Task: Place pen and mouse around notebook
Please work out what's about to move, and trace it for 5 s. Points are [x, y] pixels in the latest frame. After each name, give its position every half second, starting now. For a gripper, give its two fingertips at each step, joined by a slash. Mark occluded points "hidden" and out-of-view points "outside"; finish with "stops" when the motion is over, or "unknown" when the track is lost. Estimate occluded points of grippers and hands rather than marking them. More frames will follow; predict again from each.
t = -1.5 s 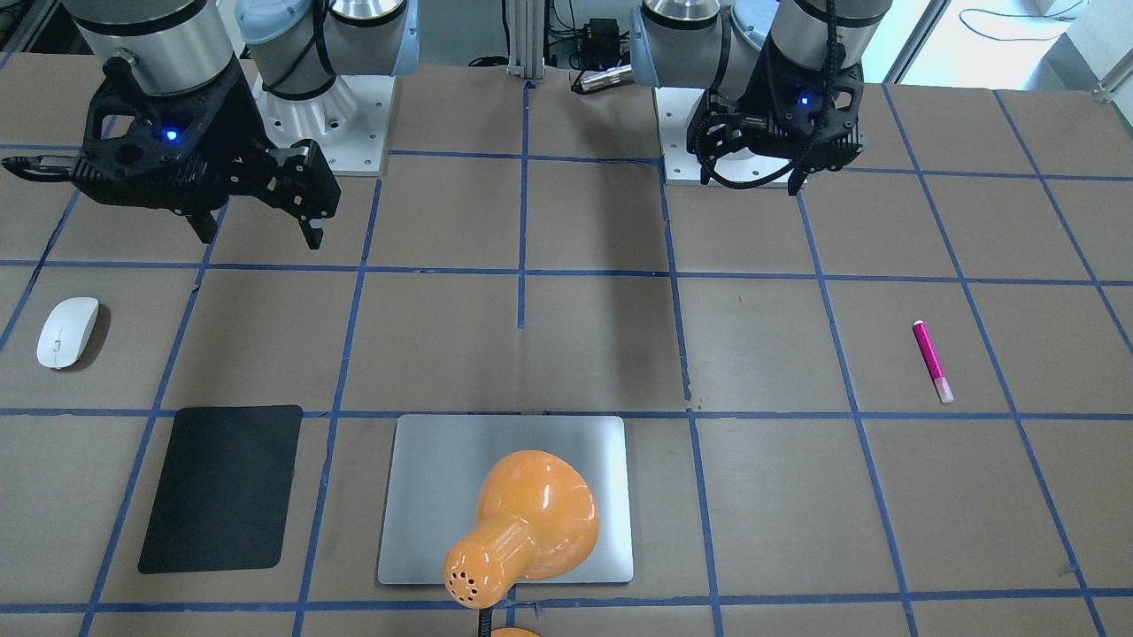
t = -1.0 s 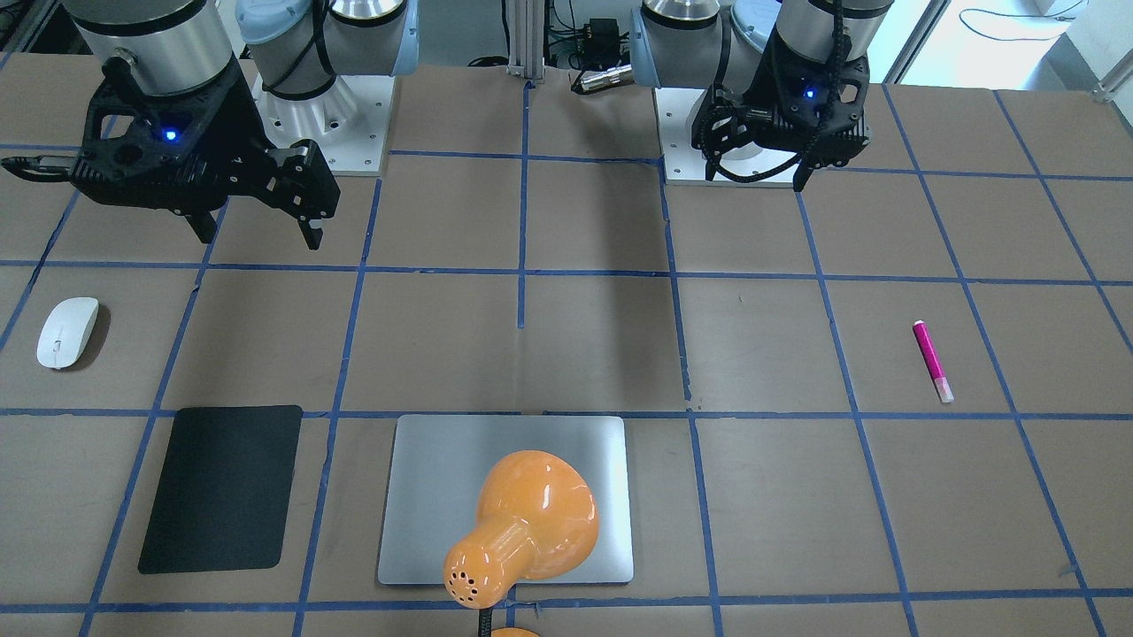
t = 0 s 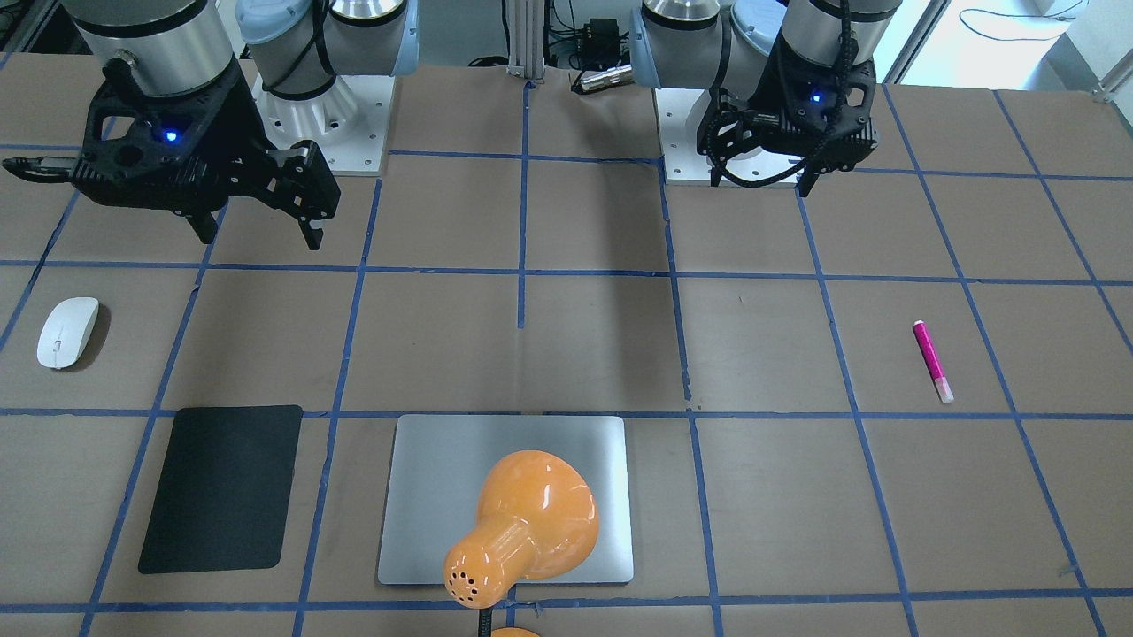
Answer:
white computer mouse: [67, 333] [67, 333] [67, 333] [67, 333] [67, 333] [67, 333] [67, 333] [67, 333] [72, 362] [76, 395] [114, 426]
robot's left gripper: [796, 193]/[716, 183] [802, 199]/[722, 190] [846, 209]/[766, 202] [893, 222]/[816, 214] [944, 250]/[873, 241] [967, 268]/[899, 262] [973, 273]/[911, 267] [977, 281]/[921, 279] [982, 310]/[929, 310] [967, 329]/[917, 336] [966, 348]/[917, 357]
robot's right gripper: [314, 242]/[217, 237] [297, 247]/[200, 240] [140, 266]/[47, 256] [18, 283]/outside [40, 317]/outside [85, 324]/[22, 324] [101, 329]/[40, 329] [95, 335]/[51, 334] [84, 337]/[43, 337] [93, 383]/[44, 386] [184, 458]/[132, 464]

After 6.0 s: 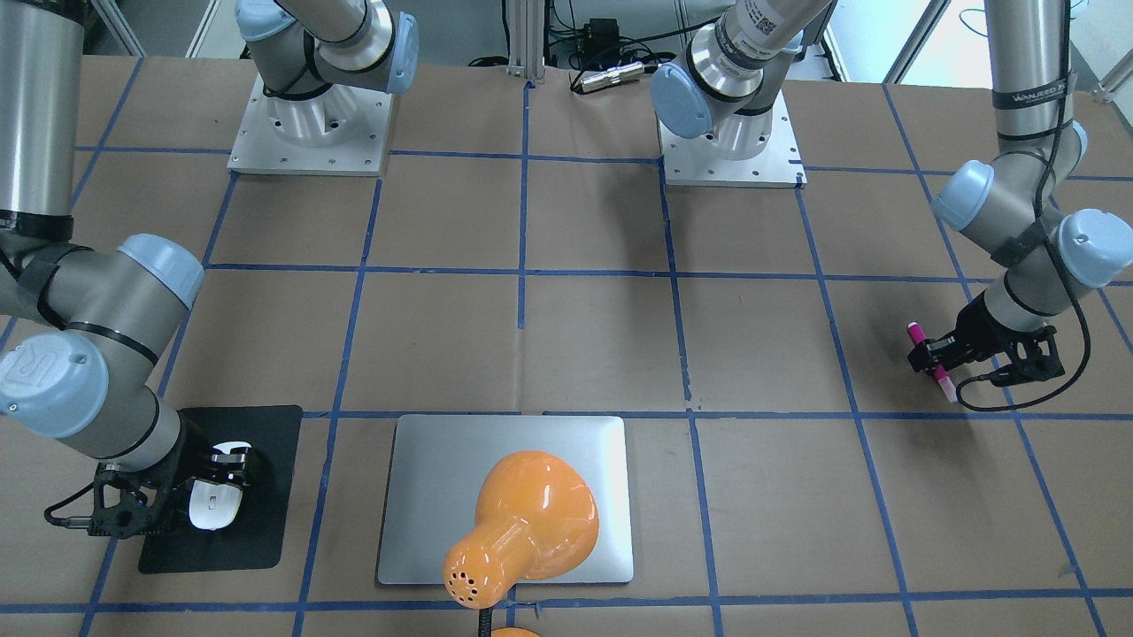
pink pen: [933, 361] [941, 358] [946, 359] [950, 360] [951, 358] [934, 358] [888, 364] [806, 366] [681, 361] [619, 356] [557, 352]
robot's left gripper: [936, 370]/[919, 373] [936, 372]/[930, 373] [939, 371]/[934, 372] [944, 375]/[936, 376] [949, 378]/[939, 379] [952, 362]/[942, 364] [918, 371]/[909, 375] [811, 379]/[803, 387] [687, 367]/[680, 377] [603, 353]/[598, 364] [542, 358]/[540, 369]
robot's right gripper: [250, 484]/[204, 486] [248, 483]/[203, 483] [251, 480]/[186, 479] [229, 439]/[149, 439] [268, 310]/[175, 303] [320, 213]/[224, 203] [321, 228]/[223, 221] stops

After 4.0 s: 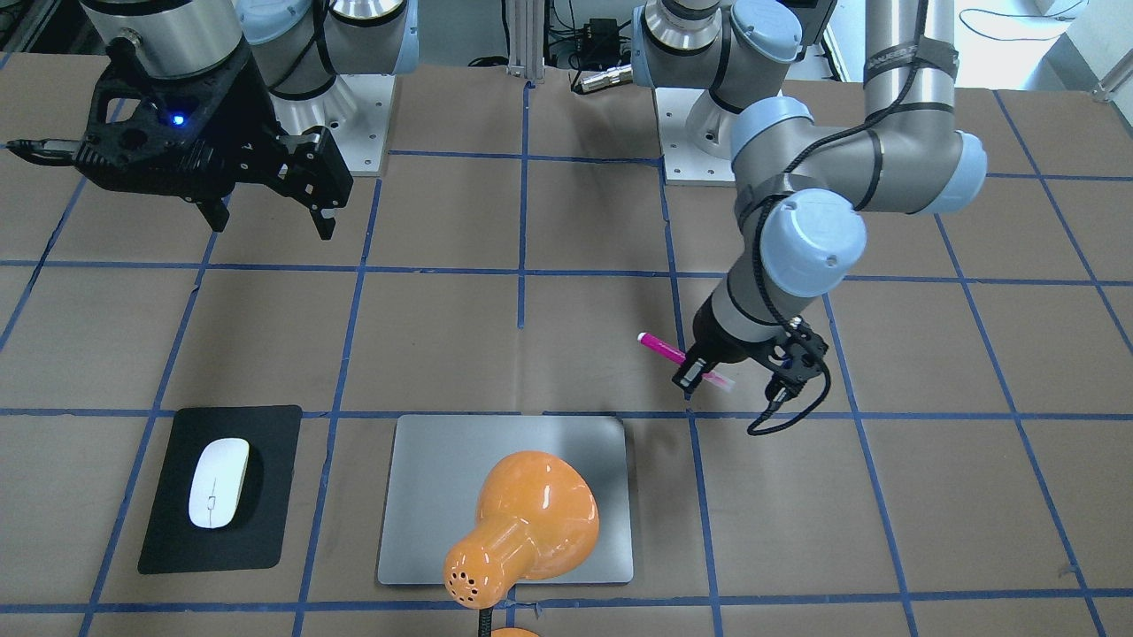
pink pen: [685, 361] [623, 356] [561, 352] [515, 349] stops
robot's left gripper: [694, 368]/[687, 378] [608, 353]/[603, 363] [545, 358]/[543, 369] [520, 349]/[519, 360] [520, 349]/[518, 361] [520, 337]/[515, 370] [555, 336]/[526, 382] [641, 362]/[581, 381] [711, 337]/[639, 338] [781, 272]/[701, 264] [834, 243]/[753, 235]

